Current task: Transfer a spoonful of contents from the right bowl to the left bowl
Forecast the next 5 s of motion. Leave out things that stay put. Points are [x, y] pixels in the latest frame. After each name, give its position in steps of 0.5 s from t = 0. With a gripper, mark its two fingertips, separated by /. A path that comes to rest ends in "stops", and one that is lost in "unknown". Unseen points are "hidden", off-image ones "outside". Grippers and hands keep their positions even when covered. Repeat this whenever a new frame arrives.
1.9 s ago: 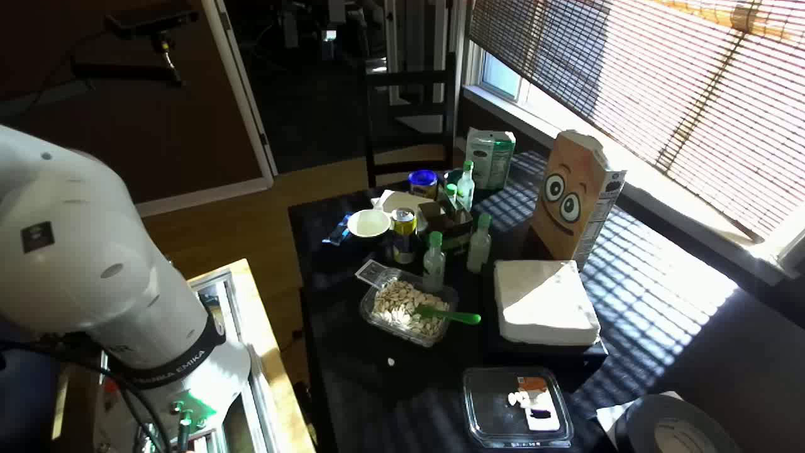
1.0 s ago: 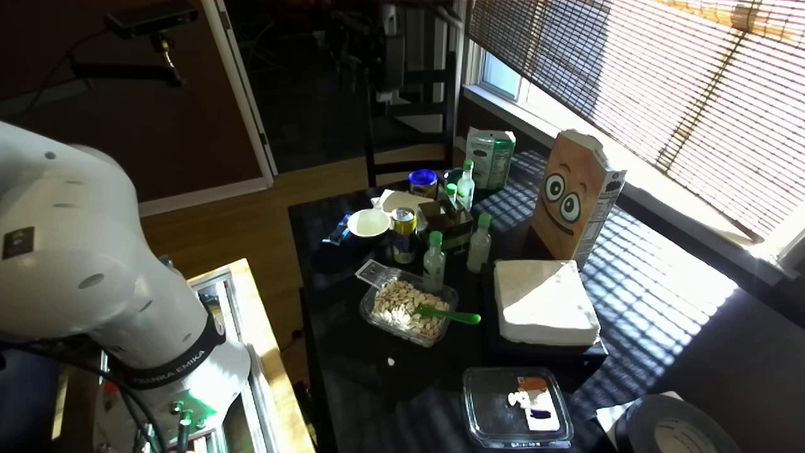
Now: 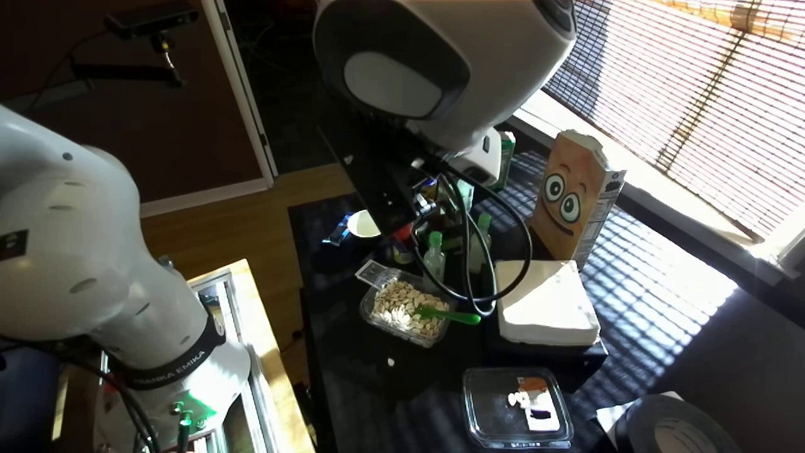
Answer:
gripper: [390, 226]/[361, 179] [450, 250]/[419, 207] [477, 287]/[447, 246] [476, 304]/[453, 261] [491, 330]/[466, 287] [480, 334]/[457, 295] [475, 331]/[454, 296] [471, 329]/[454, 299] [467, 326]/[452, 299] [466, 325]/[451, 300] [460, 317]/[454, 306]

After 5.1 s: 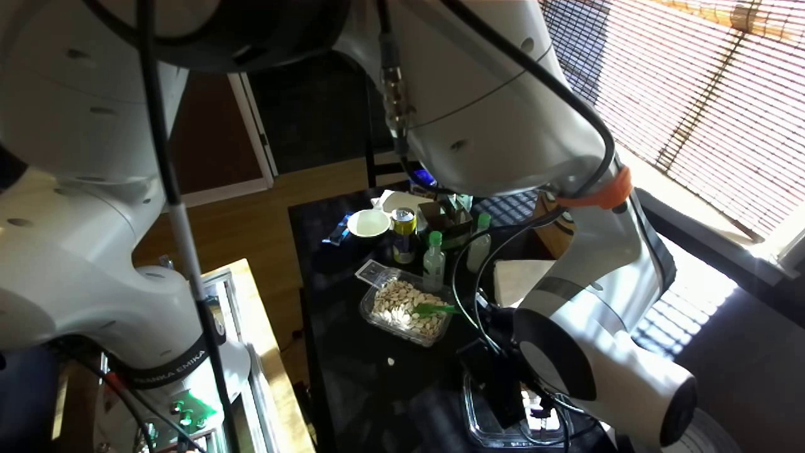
green plastic spoon: [445, 310] [459, 316] [471, 322] [471, 322] [471, 322] [464, 319] [447, 311] [441, 299] [445, 275] [438, 248] [424, 234]
clear container of pumpkin seeds: [409, 308] [416, 312] [423, 315] [425, 315] [427, 315] [424, 312] [417, 307] stops
gripper: [459, 314]/[456, 309] [473, 319]/[470, 315] [488, 325]/[484, 321] [507, 331]/[502, 326] [485, 324]/[481, 320] [470, 319]/[467, 314] [460, 321]/[459, 316] [461, 312]/[461, 307] [468, 292]/[468, 288] [459, 262]/[459, 257] [446, 250]/[446, 245]

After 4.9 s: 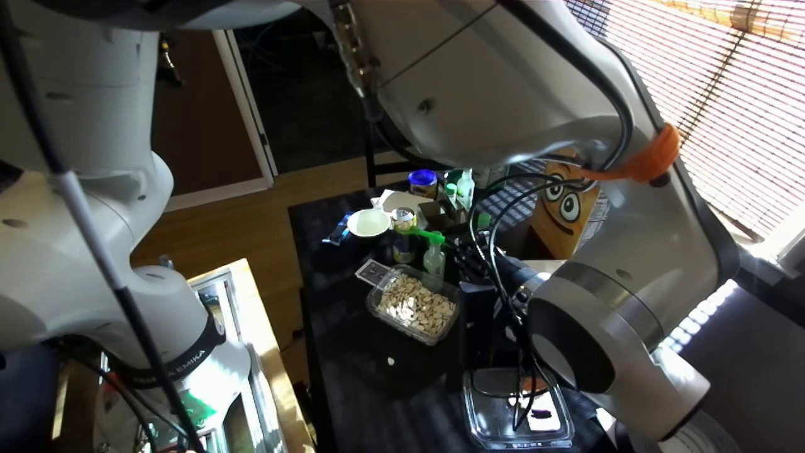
green plastic spoon: [425, 234] [420, 235] [412, 214] [406, 209] [401, 207] [394, 201] [390, 199] [388, 198] [385, 201] hidden hidden
gripper: [446, 248]/[446, 243] [441, 249]/[441, 244] [431, 224]/[431, 220] [424, 221]/[423, 216] [418, 218]/[417, 213] [409, 207]/[408, 203] [408, 207]/[407, 203] [398, 206]/[397, 201] [395, 204]/[395, 200] [392, 209]/[391, 204] [391, 217]/[390, 213]

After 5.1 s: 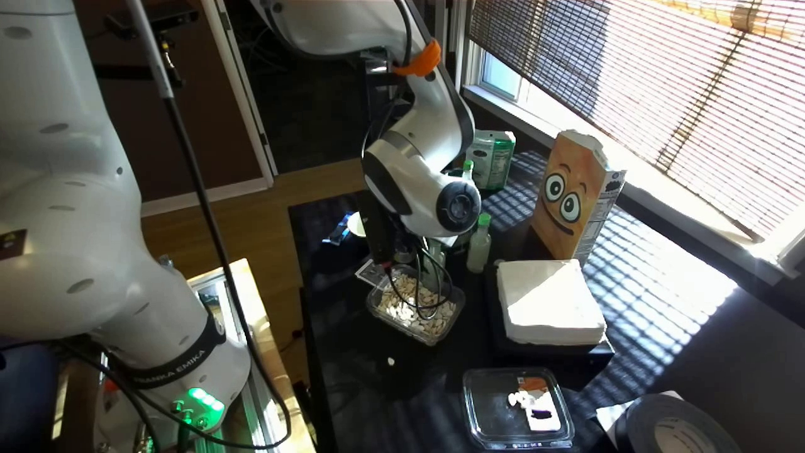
gripper: [390, 217]/[389, 212] [392, 215]/[390, 211] [387, 215]/[385, 212] [384, 208]/[381, 205] [393, 197]/[390, 194] [387, 189]/[384, 186] [419, 221]/[417, 217] [431, 245]/[428, 240] [429, 272]/[426, 268] [449, 296]/[446, 291] [448, 301]/[446, 296]

